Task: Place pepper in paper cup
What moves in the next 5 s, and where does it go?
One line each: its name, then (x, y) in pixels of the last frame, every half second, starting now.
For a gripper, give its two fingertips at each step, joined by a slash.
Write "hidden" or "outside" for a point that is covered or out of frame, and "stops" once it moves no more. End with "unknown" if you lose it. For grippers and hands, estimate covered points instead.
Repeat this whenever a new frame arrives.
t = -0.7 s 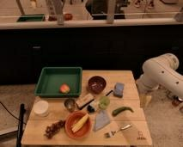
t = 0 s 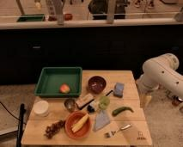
robot's right gripper: (142, 108)/(137, 87) (142, 108)/(137, 87) (143, 112)/(136, 90) (144, 114)/(135, 93) (143, 118)/(132, 96) (139, 118)/(127, 97) (135, 117)/(123, 97) (132, 120)/(120, 100) (128, 119)/(117, 101) (125, 120)/(114, 100) (124, 122)/(112, 103)

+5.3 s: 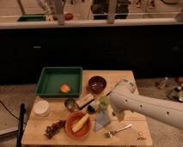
robot's right gripper: (120, 122)/(109, 102) (122, 121)/(111, 102) (123, 121)/(114, 102) (124, 121)/(116, 102) (126, 121)/(117, 103) (125, 121)/(117, 103) (126, 122)/(118, 104) (127, 122)/(119, 105) stops

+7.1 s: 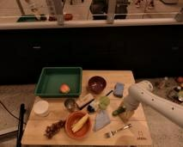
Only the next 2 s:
green chili pepper: (122, 111) (123, 113) (124, 110) (124, 106) (124, 102)
robot's right gripper: (126, 118)/(121, 108) (123, 113)/(122, 112) (124, 111)/(124, 110) (125, 108)/(125, 107) (124, 103)/(124, 101)

